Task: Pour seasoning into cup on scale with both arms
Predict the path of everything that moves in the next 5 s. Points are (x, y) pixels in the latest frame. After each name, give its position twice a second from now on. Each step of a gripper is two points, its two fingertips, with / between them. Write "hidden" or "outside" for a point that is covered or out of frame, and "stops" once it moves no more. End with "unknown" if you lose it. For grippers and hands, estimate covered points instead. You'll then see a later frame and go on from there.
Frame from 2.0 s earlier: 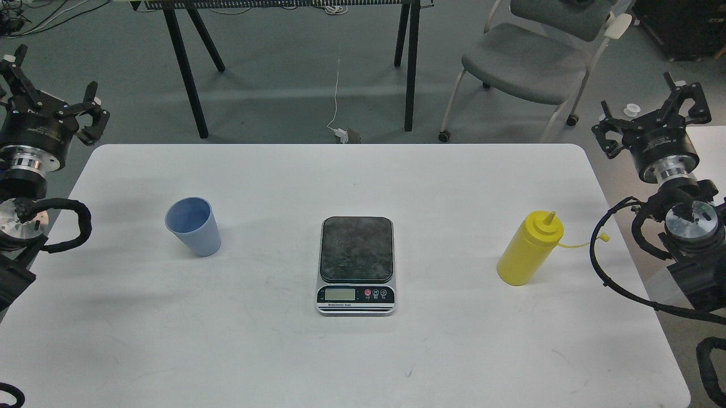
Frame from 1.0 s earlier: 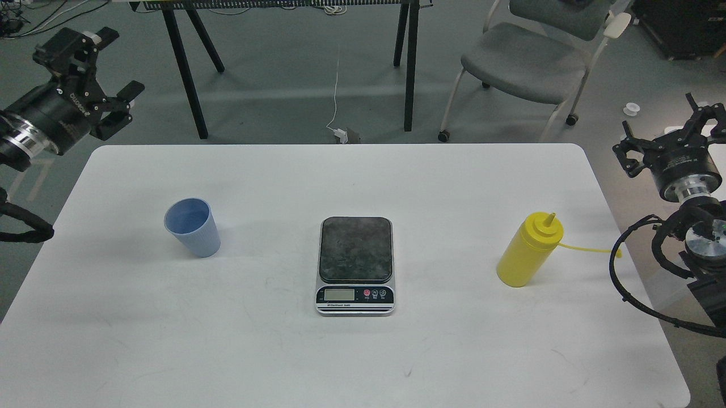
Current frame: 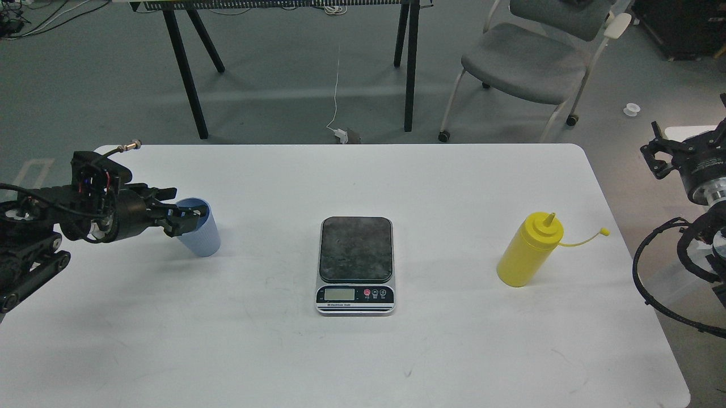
blue plastic cup: (194, 227) (196, 223) (220, 183) (317, 210) (348, 228) stops
robot's left gripper: (203, 211)/(179, 197) (186, 216)/(184, 215) (217, 156)/(216, 155) (339, 192)/(337, 190) (347, 213)/(345, 209) (354, 228)/(335, 200) (370, 116)/(339, 117) outside/(265, 0) outside/(196, 12) outside/(186, 16) outside/(185, 30)
robot's right gripper: (722, 97)/(659, 122) (722, 103)/(660, 127) outside/(681, 135) outside outside outside outside outside/(668, 202) (622, 245)/(572, 266) (563, 258)/(517, 277) (545, 243)/(500, 260)

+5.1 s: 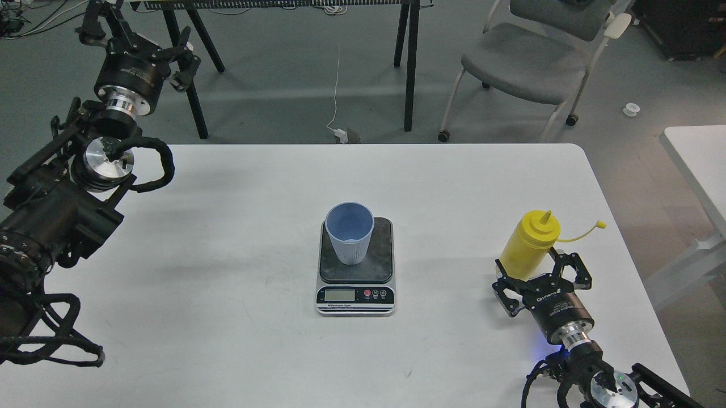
yellow squeeze bottle: (529, 246) (525, 204) (536, 149) (482, 102) (410, 121) (350, 135) (398, 132) (494, 143) (507, 184) (504, 222) (507, 231)
robot's left gripper: outside/(186, 35) (134, 6)/(189, 41) (128, 3)/(184, 37) (121, 3)/(178, 37) (118, 19)/(175, 51) (113, 20)/(171, 51) (112, 17)/(170, 49) (112, 11)/(171, 43) (118, 12)/(176, 43) stops
robot's right gripper: (536, 242)/(493, 259) (536, 225)/(512, 232) (563, 148)/(540, 157) (468, 59)/(460, 77) (363, 107)/(375, 107) (325, 149)/(338, 141) (389, 75)/(395, 87) (500, 128)/(484, 142) (512, 189)/(493, 195) (511, 214)/(484, 224) (528, 231)/(483, 246)

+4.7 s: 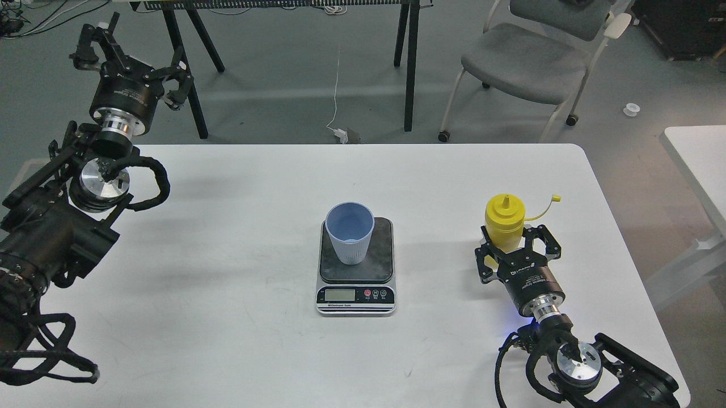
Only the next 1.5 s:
robot's left gripper: (120, 17)/(177, 49) (120, 17)/(178, 48) (120, 14)/(178, 45) (115, 33)/(172, 63)
robot's right gripper: (519, 220)/(480, 234) (540, 244)/(495, 259) (606, 242)/(556, 264) outside/(688, 122)

